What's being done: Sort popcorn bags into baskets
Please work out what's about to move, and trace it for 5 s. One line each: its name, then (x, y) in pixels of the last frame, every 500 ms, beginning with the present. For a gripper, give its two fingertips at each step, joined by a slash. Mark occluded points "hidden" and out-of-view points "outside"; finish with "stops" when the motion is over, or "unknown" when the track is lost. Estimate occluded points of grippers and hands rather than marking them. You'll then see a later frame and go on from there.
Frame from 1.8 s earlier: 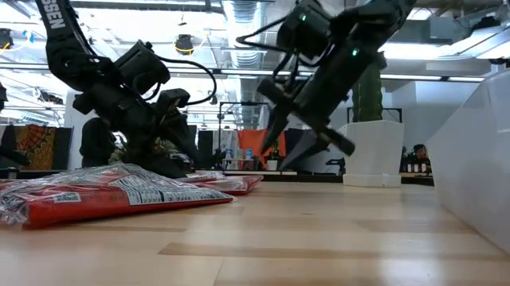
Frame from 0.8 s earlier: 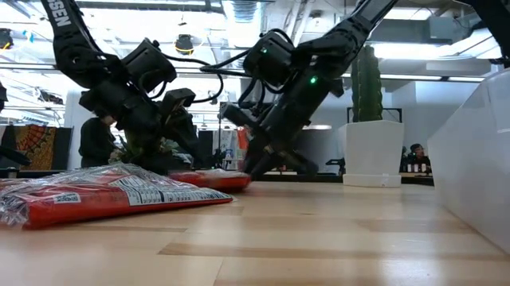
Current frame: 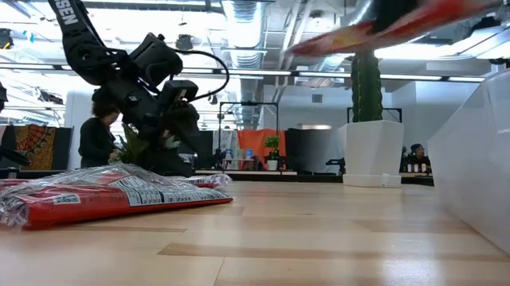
red popcorn bag: (394, 29) (500, 20) (507, 64) hidden hidden hidden hidden hidden hidden hidden hidden
red popcorn bag: (186, 182) (186, 182) (186, 182) (186, 182) (186, 182) (186, 182) (186, 182) (179, 180) (192, 168) (261, 126) (374, 70)
robot's left gripper: (197, 173)/(208, 152) (196, 174)/(207, 153) (196, 174)/(208, 154) (196, 174)/(208, 154) (203, 139)/(213, 117) (131, 152)/(147, 140) (114, 181)/(133, 167) (124, 189)/(142, 174) (134, 184)/(150, 165) (181, 129)/(190, 105) (191, 119)/(198, 95)
robot's right gripper: (367, 40)/(367, 41) outside outside outside (338, 70)/(340, 85) (227, 117)/(243, 134) (222, 168)/(242, 182) (192, 174)/(210, 191) (201, 167)/(202, 168) (276, 107)/(276, 107) (376, 30)/(375, 31)

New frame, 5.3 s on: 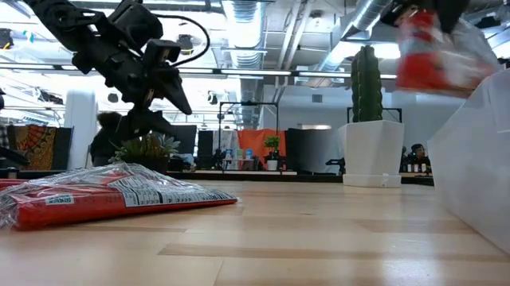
red popcorn bag: (446, 54) (470, 49) hidden hidden (464, 125) (465, 139) (465, 143) (467, 143) (467, 143) (467, 143) hidden
robot's left gripper: (183, 131)/(193, 110) (183, 136)/(196, 118) (182, 138)/(194, 119) (182, 137)/(193, 119) (181, 136)/(192, 116) (179, 138)/(189, 119) (176, 140)/(186, 122) (173, 143)/(183, 125) (168, 144)/(178, 125) (112, 149)/(122, 127) (112, 138)/(120, 118)
robot's right gripper: (439, 38)/(438, 39) (469, 47)/(465, 48) outside outside outside/(466, 43) (411, 52)/(389, 65) (452, 109)/(439, 112) (476, 123)/(461, 126) outside (339, 54)/(338, 61) (435, 108)/(431, 110)

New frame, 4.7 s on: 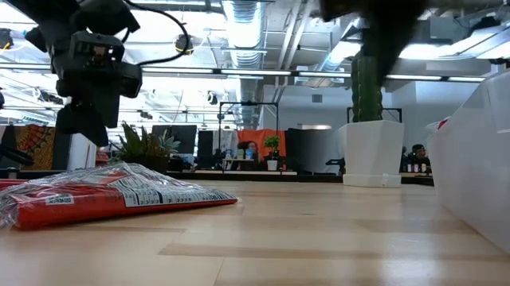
red popcorn bag: (108, 196) (108, 196) (108, 196) (108, 196) (108, 196) (108, 196) (113, 196) (131, 200) (142, 198) (137, 193) (236, 103)
robot's left gripper: (111, 142)/(119, 122) (113, 139)/(122, 119) (121, 134)/(134, 114) (76, 142)/(90, 121) (70, 121)/(85, 93) (102, 93)/(105, 44) (41, 222)/(36, 174) (56, 248)/(52, 218) (68, 250)/(69, 224) (94, 214)/(100, 175) (138, 40)/outside
robot's right gripper: (375, 84)/(374, 90) (471, 133)/(466, 134) (498, 148)/(488, 150) (331, 21)/(334, 32) (219, 112)/(237, 138) (215, 159)/(236, 180) (221, 166)/(240, 183) (215, 157)/(232, 177) (200, 193)/(219, 216) (195, 168)/(197, 169) (255, 64)/(256, 64)

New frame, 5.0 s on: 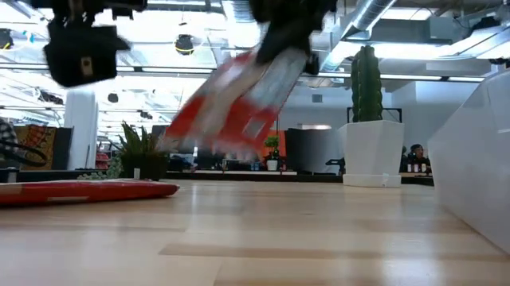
red popcorn bag: (236, 103) (454, 24) (496, 24) hidden hidden (500, 70) hidden hidden hidden hidden hidden
red popcorn bag: (80, 191) (80, 191) (80, 191) (80, 191) (80, 191) (80, 191) (80, 191) (80, 191) (82, 190) (94, 192) (101, 194)
robot's left gripper: (138, 40)/outside (138, 55)/(139, 11) (140, 71)/(143, 33) (142, 75)/(146, 41) (142, 79)/(147, 46) (143, 79)/(148, 47) (94, 115)/(101, 89) (43, 154)/(57, 134) (22, 177)/(37, 154) (24, 225)/(42, 198) (45, 230)/(67, 201)
robot's right gripper: (255, 64)/(256, 64) outside (506, 19)/(501, 23) outside outside outside outside/(397, 18) (224, 70)/(237, 93) (175, 140)/(195, 159) (185, 152)/(204, 168) (184, 153)/(206, 170)

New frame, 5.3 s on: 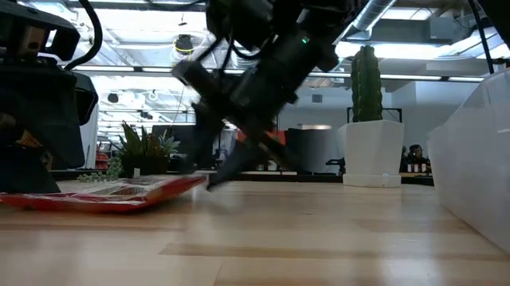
red popcorn bag: (104, 194) (109, 172) (113, 155) hidden hidden hidden hidden hidden hidden hidden hidden
robot's left gripper: (55, 227)/(77, 198) (67, 222)/(90, 192) (74, 138)/(85, 92) (99, 95)/(105, 50) (95, 102)/(102, 58) (91, 101)/(98, 55) (123, 2)/outside outside (114, 2)/outside (122, 70)/(111, 44) (124, 73)/(115, 46)
robot's right gripper: (178, 166)/(203, 184) (146, 169)/(162, 186) (181, 118)/(181, 119) (376, 11)/(374, 16) outside outside outside outside outside outside/(429, 15) (445, 28)/(416, 53)

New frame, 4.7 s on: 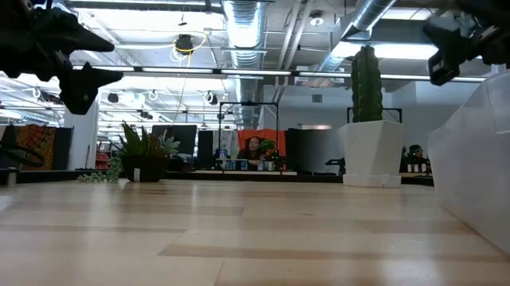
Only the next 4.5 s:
robot's right gripper: (454, 4)/(421, 32) (445, 43)/(417, 67) (446, 48)/(418, 71) stops

